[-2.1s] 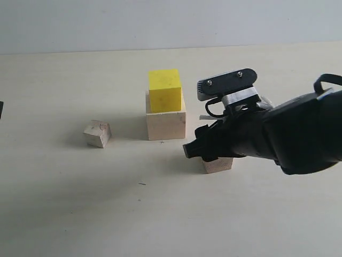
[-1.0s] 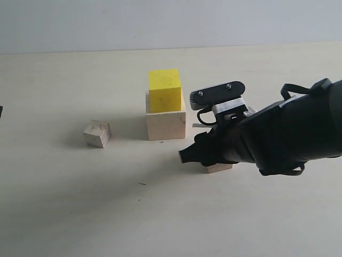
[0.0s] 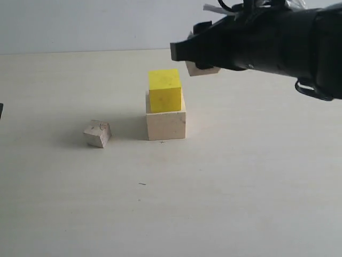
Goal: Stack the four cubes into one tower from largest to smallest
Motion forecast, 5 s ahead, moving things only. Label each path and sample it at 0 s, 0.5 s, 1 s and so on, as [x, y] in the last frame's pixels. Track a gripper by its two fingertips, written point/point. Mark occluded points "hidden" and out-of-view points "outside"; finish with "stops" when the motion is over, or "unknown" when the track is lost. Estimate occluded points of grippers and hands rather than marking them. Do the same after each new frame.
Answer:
medium wooden cube: [203, 55] [139, 51] [69, 60] [179, 148] [174, 71] [170, 66] [169, 63] [165, 68] stops
robot's right gripper: [185, 44]/[220, 40] [133, 28]/[167, 26] [45, 41]/[83, 37] [151, 148]/[180, 133] [151, 63]/[185, 53] [149, 58]/[181, 53] [151, 51]/[183, 49] [149, 59]/[179, 56] [149, 58]/[179, 56] [146, 59]/[183, 56] [145, 64]/[182, 64]

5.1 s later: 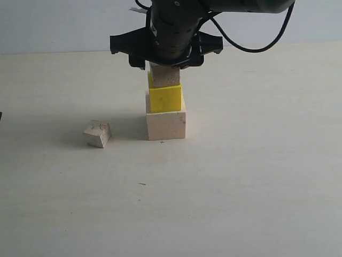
robot's left gripper: outside outside outside outside outside outside [5, 140]/[15, 142] [42, 129]/[77, 138] [83, 124]/[114, 135] [82, 114]/[111, 128] [71, 118]/[99, 132]
robot's right gripper: [143, 65]/[181, 66] [147, 70]/[185, 70] [144, 74]/[182, 74] [143, 77]/[181, 77] [155, 68]/[196, 64] [177, 60]/[224, 49] [273, 179]/[312, 164] [333, 157]/outside [337, 140]/outside [328, 145]/outside [316, 151]/outside

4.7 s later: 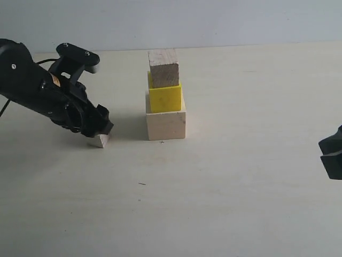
small wooden cube: [97, 134] [97, 134] [97, 133] [97, 131] [94, 126] [76, 88] [91, 47] [139, 33] [156, 37] [159, 37] [161, 35]
robot's left gripper: [80, 114]/[108, 129] [77, 121]/[104, 135] [80, 129]/[107, 142] [85, 129]/[103, 138] [80, 123]/[99, 132] [58, 89]/[85, 89] [71, 49]/[106, 47] [126, 38]/[159, 35] [145, 38]/[175, 33] [144, 45]/[173, 41] [149, 39]/[178, 34]
robot's right gripper: [321, 152]/outside [316, 151]/outside [315, 150]/outside [313, 148]/outside [312, 147]/outside [318, 139]/outside [319, 138]/outside [319, 138]/outside [317, 137]/outside stops

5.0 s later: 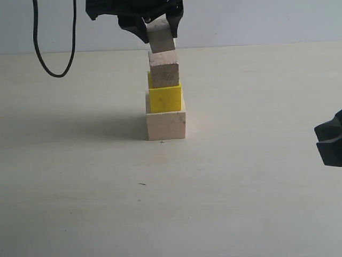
small wooden cube: [161, 35] [162, 33] [166, 39] [161, 31] [164, 37] [163, 39] [162, 40] [161, 39] [160, 39] [160, 40] [158, 48]
robot's left gripper: [149, 39]/[178, 34] [150, 37]/[180, 33] [155, 42]/[183, 38] [149, 34]/[179, 30] [152, 39]/[182, 36] [150, 39]/[180, 36] [149, 41]/[178, 38] [148, 40]/[177, 37] [148, 40]/[177, 37] [147, 42]/[176, 39] [148, 50]/[177, 48]

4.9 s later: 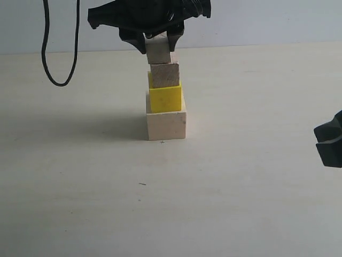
robot's left gripper: [146, 49]/[175, 47] [149, 51]/[178, 48] [147, 50]/[176, 47] [149, 50]/[178, 46] [150, 48]/[179, 45] [149, 49]/[178, 45] [144, 49]/[187, 44] [151, 13]/[166, 13] [145, 14]/[146, 14] [69, 42]/[69, 42] [51, 43]/[51, 43]
robot's right gripper: [315, 138]/outside [315, 138]/outside [315, 138]/outside [315, 138]/outside [315, 138]/outside [315, 138]/outside [315, 138]/outside [312, 136]/outside [304, 116]/[315, 112] [256, 74]/[257, 74] [280, 31]/[280, 31]

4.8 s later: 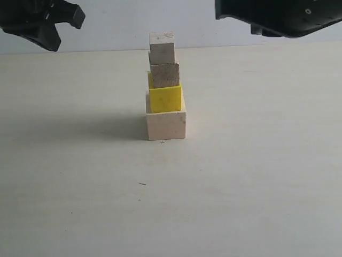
robot's left gripper: [54, 44]/[55, 44] [80, 55]/[80, 55] [89, 70]/[89, 70] [97, 67]/[97, 67] [97, 65]/[98, 65] [98, 64]/[98, 64] [97, 64]/[98, 64] [97, 64]/[98, 64] [104, 71]/[105, 71] [132, 70]/[133, 70] [136, 60]/[137, 60]
robot's right gripper: [254, 28]/[254, 28] [238, 47]/[239, 47] [207, 50]/[208, 50] [184, 45]/[184, 45] [176, 44]/[176, 44] [173, 48]/[173, 48] [173, 47]/[173, 47] [173, 41]/[173, 41] [197, 40]/[197, 40] [192, 60]/[192, 60] [190, 61]/[190, 61]

